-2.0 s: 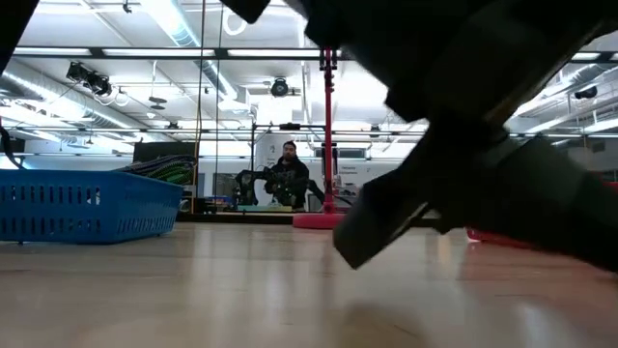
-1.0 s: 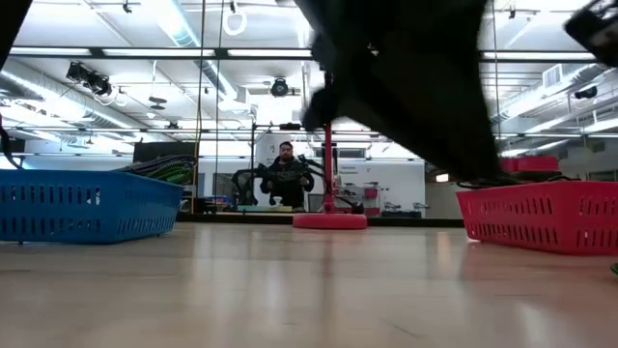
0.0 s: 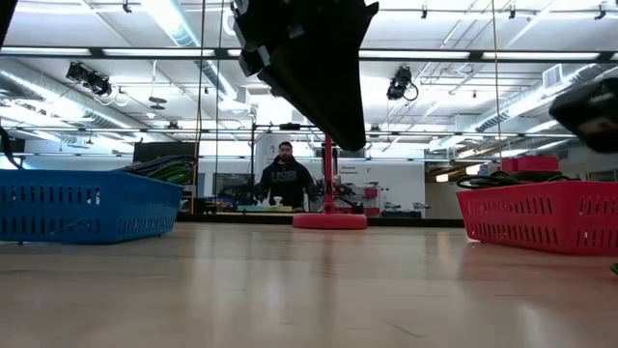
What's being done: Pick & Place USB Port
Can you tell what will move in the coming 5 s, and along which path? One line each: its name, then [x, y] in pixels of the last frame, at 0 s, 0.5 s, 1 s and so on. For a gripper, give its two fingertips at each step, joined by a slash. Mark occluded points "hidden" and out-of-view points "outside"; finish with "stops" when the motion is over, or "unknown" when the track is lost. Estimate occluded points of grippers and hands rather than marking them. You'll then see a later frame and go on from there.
green braided cable bundle: [616, 270] hidden [546, 128] hidden hidden hidden hidden hidden hidden [176, 31] [138, 73]
robot's left gripper: [351, 148]/[358, 148] [352, 147]/[359, 147] [354, 143]/[361, 144] [360, 40]/[366, 38] outside outside outside outside outside [191, 30]/[193, 30] [119, 94]/[121, 95]
robot's right gripper: outside outside outside [532, 34]/[532, 34] outside outside outside outside outside outside outside

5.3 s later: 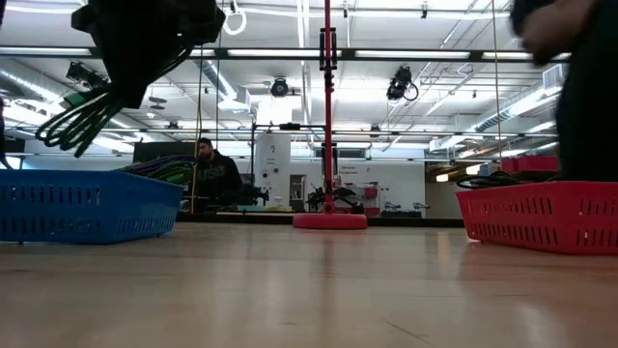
green braided cable bundle: [116, 99] [135, 104] [118, 144] [135, 160] [153, 172] [172, 180] [183, 186] [191, 190] stops
blue plastic basket: [85, 206] [85, 206] [86, 206] [99, 206] stops
robot's left gripper: [132, 109]/[135, 109] [144, 116]/[147, 116] [122, 156]/[124, 156] [139, 166]/[146, 167] [156, 150]/[169, 151] [129, 142]/[138, 143] [134, 143]/[143, 145] [143, 144]/[152, 146] [165, 148]/[170, 149] [147, 148]/[148, 150] [142, 158]/[142, 160]
robot's right gripper: outside outside outside outside outside [497, 1]/[494, 3] stops

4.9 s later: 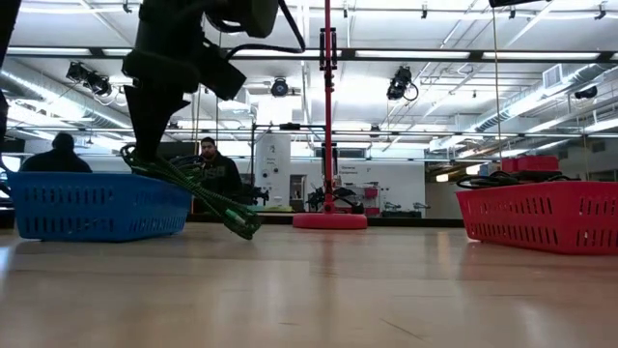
green braided cable bundle: [191, 190] [194, 181] [194, 176] [168, 171] [141, 166] [130, 163] stops
robot's left gripper: [146, 157]/[145, 160] [131, 157]/[132, 157] [142, 133]/[143, 133] [76, 88]/[77, 89] [79, 157]/[80, 157] [74, 178]/[81, 178] [92, 169]/[101, 169] [155, 106]/[162, 105] [231, 38]/[236, 38] [240, 61]/[246, 63] [238, 87]/[243, 88]
robot's right gripper: outside/[493, 2] outside/[493, 2] [492, 16]/[490, 17] [493, 17]/[490, 18] [495, 19]/[492, 20] [495, 20]/[492, 21] [496, 29]/[493, 29] [492, 23]/[490, 24] [476, 13]/[474, 15] [423, 21]/[421, 25] [415, 63]/[413, 67]

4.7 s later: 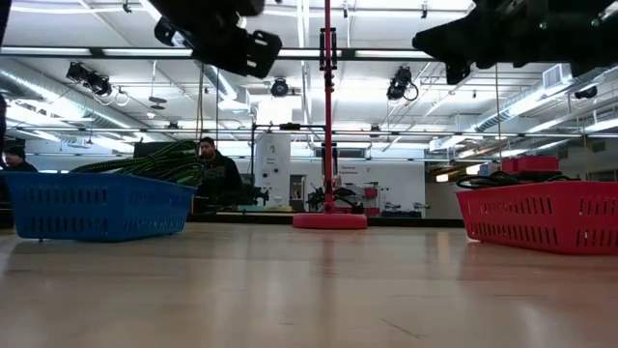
robot's left gripper: [241, 70]/[246, 72] [261, 92]/[262, 92] [372, 113]/[373, 113] [374, 118]/[374, 118] [291, 89]/[291, 89] [210, 83]/[210, 82] [185, 116]/[184, 115] [181, 126]/[181, 125] [182, 127]/[181, 125] [183, 120]/[183, 118] [171, 54]/[170, 52]
robot's right gripper: [416, 42]/[413, 46] [416, 80]/[414, 83] [426, 106]/[423, 109] [425, 123]/[423, 125] [444, 127]/[441, 130] [446, 126]/[444, 130] [455, 122]/[451, 126] [455, 122]/[451, 126] [444, 98]/[442, 102] [475, 33]/[473, 37] outside

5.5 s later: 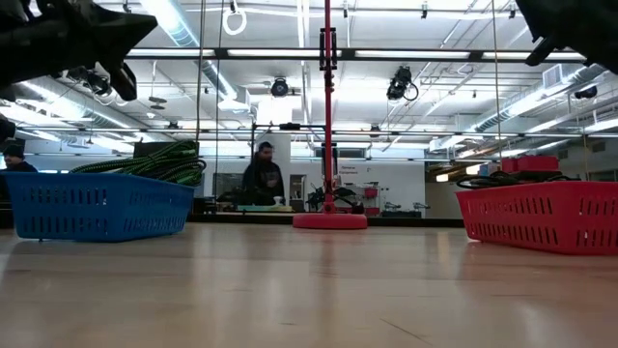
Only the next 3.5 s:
robot's left gripper: [157, 21]/[156, 20] [159, 25]/[158, 23] [154, 33]/[153, 32] [161, 52]/[160, 51] stops
robot's right gripper: outside [495, 24]/[491, 28] [494, 60]/[489, 65] [492, 68]/[487, 72] stops

